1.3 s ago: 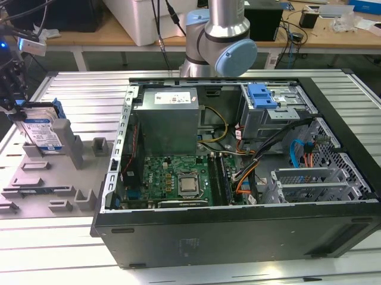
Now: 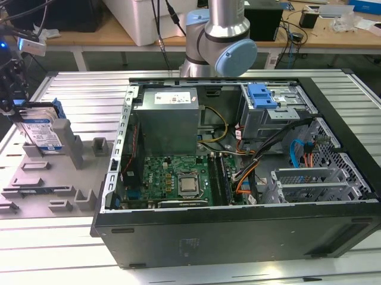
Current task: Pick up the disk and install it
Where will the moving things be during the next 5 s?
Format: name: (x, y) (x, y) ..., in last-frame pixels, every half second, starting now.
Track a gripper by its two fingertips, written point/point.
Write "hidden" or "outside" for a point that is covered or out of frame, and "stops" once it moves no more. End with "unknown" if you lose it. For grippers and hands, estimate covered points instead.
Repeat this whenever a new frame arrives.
hard drive in blue caddy: (43, 128) (43, 128) (43, 128) (43, 128) (43, 128) (43, 128) (43, 128) (42, 126) (40, 123) (39, 121) (38, 119)
gripper: (25, 111)/(16, 122) (24, 112)/(17, 122) (24, 113)/(18, 121) (24, 113)/(18, 121) (24, 113)/(18, 121) (24, 113)/(18, 121) (23, 112)/(17, 120) (22, 110)/(16, 118) (20, 108)/(15, 116) (18, 105)/(12, 112) (17, 103)/(11, 111)

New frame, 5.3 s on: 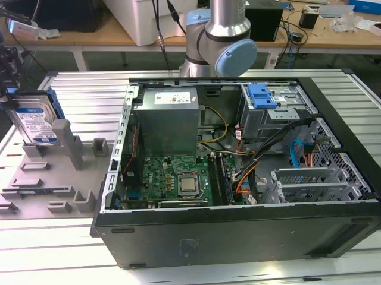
hard drive in blue caddy: (37, 118) (37, 117) (36, 115) (35, 114) (33, 112) (32, 110) (30, 108) (29, 105) (28, 103) (26, 100) (25, 97)
gripper: (17, 102)/(10, 110) (15, 100)/(9, 108) (14, 98)/(7, 106) (12, 96)/(6, 104) (11, 94)/(4, 102) (9, 92)/(3, 100) (8, 90)/(1, 98) (6, 87)/outside (4, 85)/outside (2, 82)/outside outside

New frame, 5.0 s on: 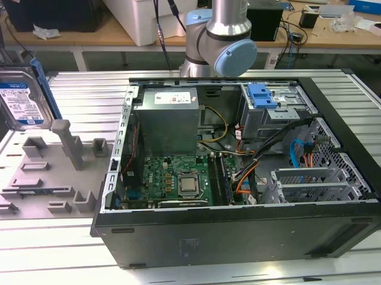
hard drive in blue caddy: (25, 97) (23, 94) (20, 88) (18, 84) (16, 80) (13, 74) (9, 68) (7, 63) stops

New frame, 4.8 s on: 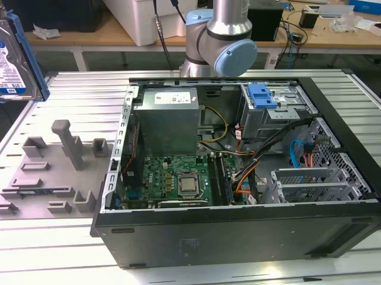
hard drive in blue caddy: (5, 61) (8, 60) (11, 59) (13, 59) (16, 58) (21, 58) (26, 58) (31, 58) (37, 58) (43, 58) (48, 58)
gripper: outside outside outside outside outside outside outside (1, 34)/outside (5, 34)/outside (13, 33)/(4, 39) (21, 33)/(13, 39)

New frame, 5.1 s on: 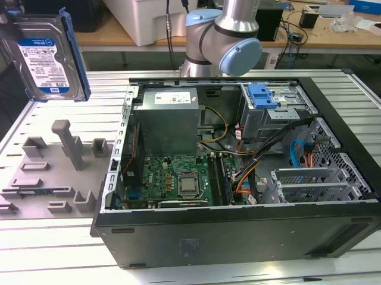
hard drive in blue caddy: (49, 58) (51, 59) (52, 59) (54, 60) (54, 61) (51, 66) (49, 70) (46, 75) (44, 80) (45, 81) (47, 83)
gripper: (22, 33)/(14, 39) (28, 33)/(20, 39) (28, 33)/(20, 39) (28, 33)/(20, 39) (26, 36)/(18, 42) (22, 41)/(13, 47) (19, 45)/(10, 51) (16, 49)/(7, 56) (12, 54)/(2, 62) (9, 58)/outside (9, 58)/outside

